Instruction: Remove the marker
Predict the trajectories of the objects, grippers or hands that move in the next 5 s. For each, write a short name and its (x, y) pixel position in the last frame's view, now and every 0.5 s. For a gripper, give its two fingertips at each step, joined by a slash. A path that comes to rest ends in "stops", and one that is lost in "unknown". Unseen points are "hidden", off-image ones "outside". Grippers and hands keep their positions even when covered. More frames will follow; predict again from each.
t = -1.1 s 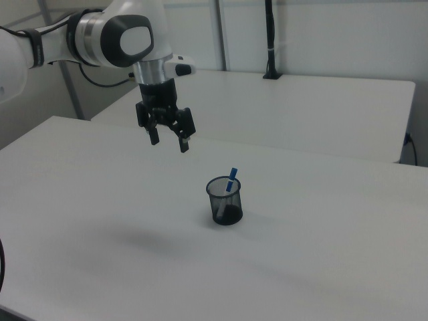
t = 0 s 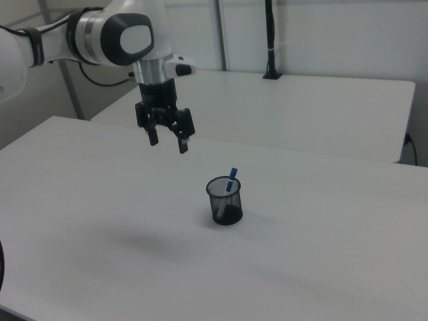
blue and white marker: (227, 193) (227, 193) (227, 193) (227, 193) (227, 193) (227, 193) (227, 193) (227, 192) (229, 186) (225, 173) (207, 143)
gripper: (183, 152)/(156, 145) (186, 153)/(159, 146) (221, 162)/(196, 152) (243, 169)/(218, 158) (248, 171)/(227, 160) (242, 178)/(225, 168) (236, 179)/(228, 174) (235, 177)/(231, 175) (236, 177)/(232, 174) (243, 152)/(238, 150) (223, 115)/(218, 113)

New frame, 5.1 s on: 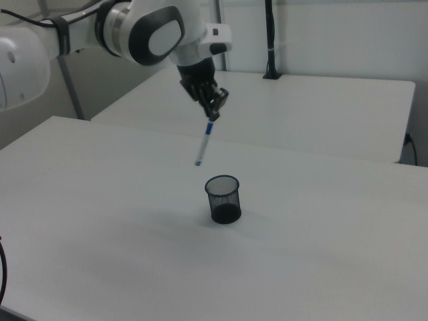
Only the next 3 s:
blue and white marker: (205, 140) (176, 169) (147, 197) (128, 216) (125, 218) (122, 221) (120, 223)
gripper: (217, 118)/(212, 116) (158, 154)/(153, 152) (145, 190)/(140, 189) (139, 203)/(134, 202) (150, 203)/(131, 198) (164, 165)/(138, 159) (173, 142)/(147, 133)

